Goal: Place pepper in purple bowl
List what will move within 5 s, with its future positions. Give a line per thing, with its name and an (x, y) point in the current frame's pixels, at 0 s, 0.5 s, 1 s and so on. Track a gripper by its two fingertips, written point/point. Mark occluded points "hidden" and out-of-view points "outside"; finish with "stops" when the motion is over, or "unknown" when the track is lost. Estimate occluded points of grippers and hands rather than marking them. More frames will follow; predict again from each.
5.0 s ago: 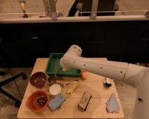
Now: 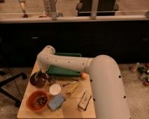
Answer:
long green pepper: (38, 74) (37, 74) (37, 74) (36, 74) (35, 75) (35, 75) (34, 75) (33, 75) (33, 75) (32, 75) (32, 76)
robot's right gripper: (41, 70)/(41, 70) (41, 71)/(40, 69) (40, 72)/(38, 69) (40, 72)/(38, 69) (40, 73)/(37, 69) (39, 73)/(37, 69) (38, 72)/(37, 71) (37, 72)/(36, 71) (36, 72)/(36, 71) (35, 73)/(35, 72) (35, 74)/(34, 73)

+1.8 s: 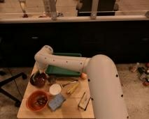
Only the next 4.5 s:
long green pepper: (36, 75) (35, 75) (35, 75) (34, 75) (33, 75) (32, 75) (32, 75) (32, 76) (33, 78) (34, 79)
robot's right gripper: (40, 72)/(38, 69) (39, 73)/(37, 69) (39, 72)/(38, 70) (37, 72)/(36, 71) (36, 72)/(36, 71) (36, 72)/(35, 71) (35, 73)/(34, 73) (36, 74)/(35, 74) (37, 78)/(33, 71) (39, 81)/(32, 68)

